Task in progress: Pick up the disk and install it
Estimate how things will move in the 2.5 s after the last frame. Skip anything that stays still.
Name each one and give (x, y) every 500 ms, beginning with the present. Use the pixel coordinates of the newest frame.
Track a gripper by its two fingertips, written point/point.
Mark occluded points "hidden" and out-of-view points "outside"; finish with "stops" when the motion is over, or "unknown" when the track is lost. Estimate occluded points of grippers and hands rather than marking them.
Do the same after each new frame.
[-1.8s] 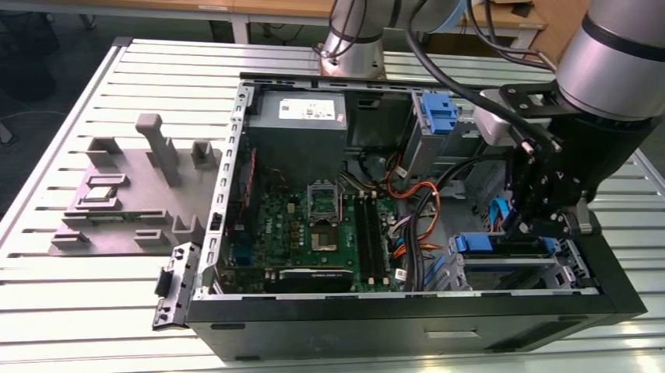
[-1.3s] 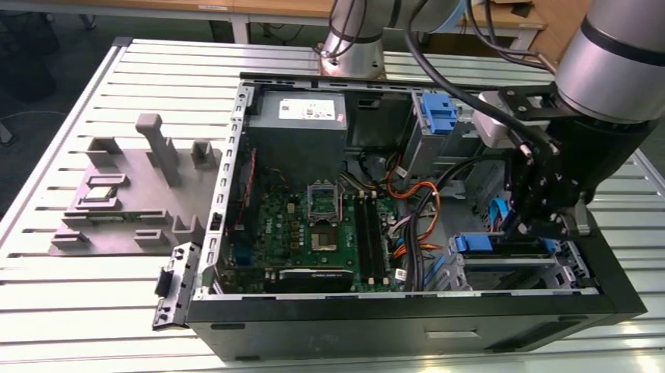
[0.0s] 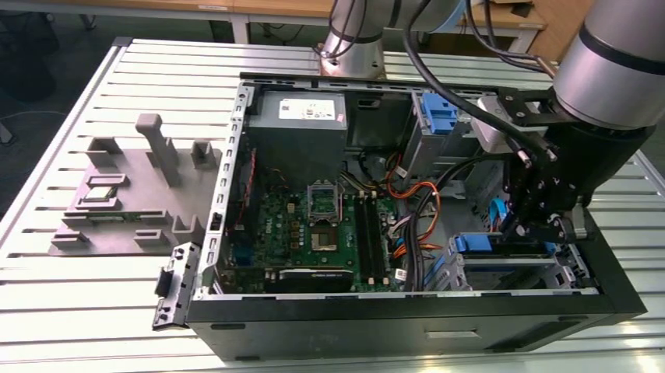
black robot gripper: (500, 233)/(505, 239) (501, 233)/(506, 239) (503, 230)/(508, 237) (507, 225)/(512, 232) stops

